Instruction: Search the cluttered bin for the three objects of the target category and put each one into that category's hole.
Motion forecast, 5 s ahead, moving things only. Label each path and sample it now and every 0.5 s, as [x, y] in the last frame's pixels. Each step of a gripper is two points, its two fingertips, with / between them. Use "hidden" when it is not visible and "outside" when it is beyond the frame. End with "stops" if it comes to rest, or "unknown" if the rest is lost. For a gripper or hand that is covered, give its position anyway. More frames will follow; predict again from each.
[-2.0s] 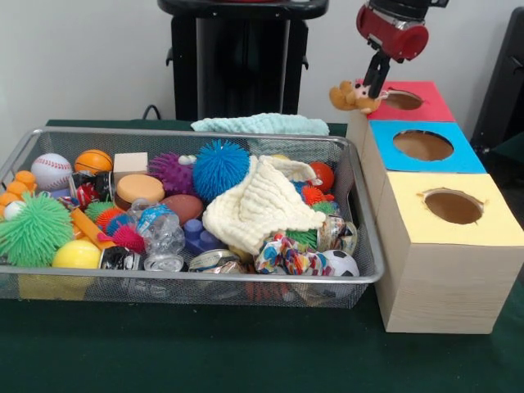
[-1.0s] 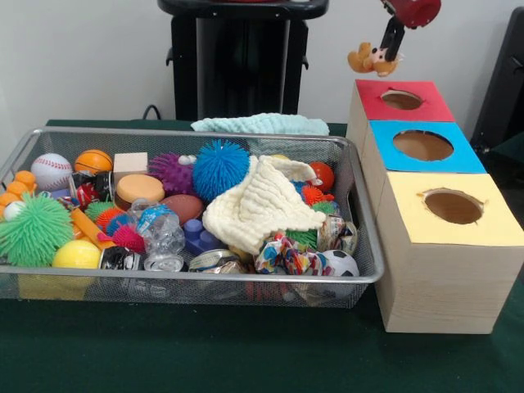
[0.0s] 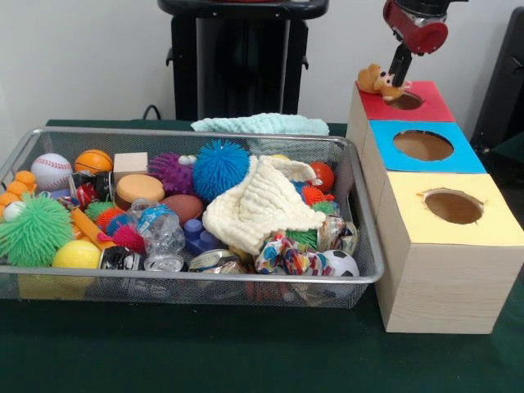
small brown plush animal: [381, 83] [390, 86] [397, 94] [400, 102] hidden hidden hidden hidden hidden hidden hidden
gripper: [390, 76]/[390, 76] [398, 84]/[398, 84] [407, 100]/[407, 100] [404, 118]/[404, 118] [396, 129]/[389, 119] [398, 112]/[390, 101] [408, 96]/[397, 83] [407, 96]/[396, 82] [405, 96]/[395, 82] [397, 78]/[396, 78] [413, 41]/[413, 41]

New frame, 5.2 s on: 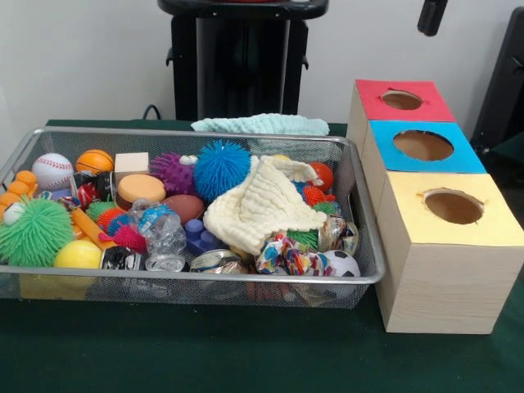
gripper: [420, 27]/[420, 27] [394, 10]/[394, 10] outside outside [233, 6]/outside [165, 69]/[160, 52] [153, 92]/[147, 75] [141, 99]/[134, 82] [125, 22]/[116, 11] outside [101, 3]/outside

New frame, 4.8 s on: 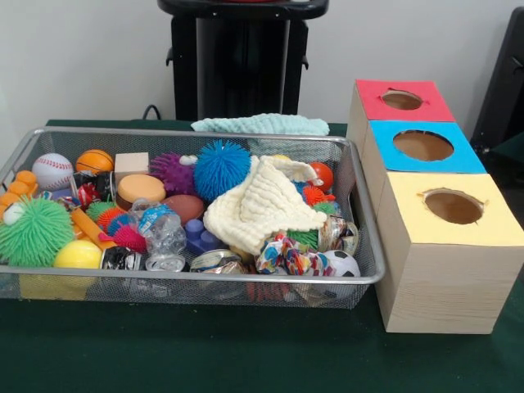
gripper: outside [111, 66]/[95, 49] [118, 104]/[101, 85] [140, 137]/[122, 117] [189, 169]/[167, 148] [191, 180]/[172, 160] [210, 189]/[193, 170] [247, 188]/[231, 170] [278, 180]/[261, 164] [302, 199]/[283, 182] [307, 222]/[287, 206]

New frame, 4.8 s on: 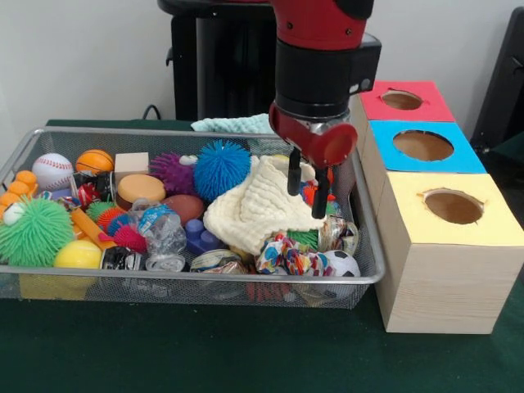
cream cloth: [262, 204] [260, 205] [257, 207] [255, 209] [256, 210] [258, 210] [260, 203] [260, 202] [261, 203] [260, 192] [255, 172]
crumpled multicolored wrapper: [292, 257] [290, 258] [288, 258] [287, 259] [287, 259] [292, 258] [295, 251] [297, 251] [297, 251] [291, 214] [275, 160]
gripper: [310, 210]/[291, 193] [294, 223]/[274, 206] [267, 214]/[247, 196] [246, 228]/[227, 210] [238, 257]/[219, 240] [259, 264]/[242, 248] [275, 246]/[260, 228] [277, 246]/[261, 229] [268, 238]/[268, 238] [269, 224]/[269, 224] [254, 146]/[254, 146]

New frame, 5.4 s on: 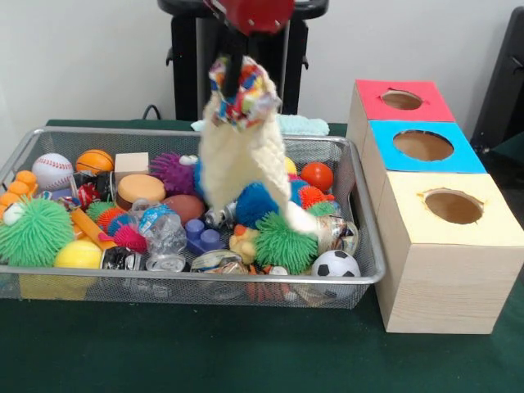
cream cloth: [246, 145] [160, 146] [126, 162] [105, 183] [104, 201] stops
crumpled multicolored wrapper: [242, 92] [140, 73] [108, 103] [97, 144] [116, 242] [113, 245] stops
gripper: [221, 89]/[221, 89] [121, 65]/[121, 65] [51, 81]/[51, 81] [74, 130]/[74, 129] [102, 157]/[92, 136] [107, 159]/[96, 138] [142, 148]/[129, 128] [202, 147]/[185, 128] [234, 171]/[214, 153] [241, 212]/[220, 194] [245, 228]/[225, 211]

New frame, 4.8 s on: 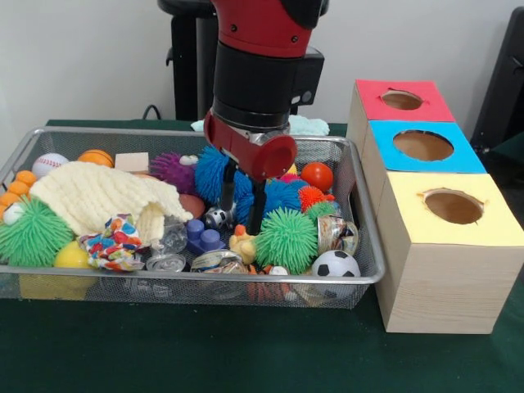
yellow plush duck: [244, 245] [244, 245] [244, 245] [244, 245] [244, 245] [246, 245] [244, 244] [240, 242] [235, 241] stops
gripper: [244, 227]/[224, 209] [246, 228]/[226, 210] [249, 228]/[229, 211] [252, 239]/[233, 221] [256, 262]/[237, 246] [258, 263]/[240, 247] [252, 257]/[233, 241] [239, 255]/[220, 238] [236, 257]/[217, 240] [224, 253]/[222, 252] [225, 249]/[225, 249]

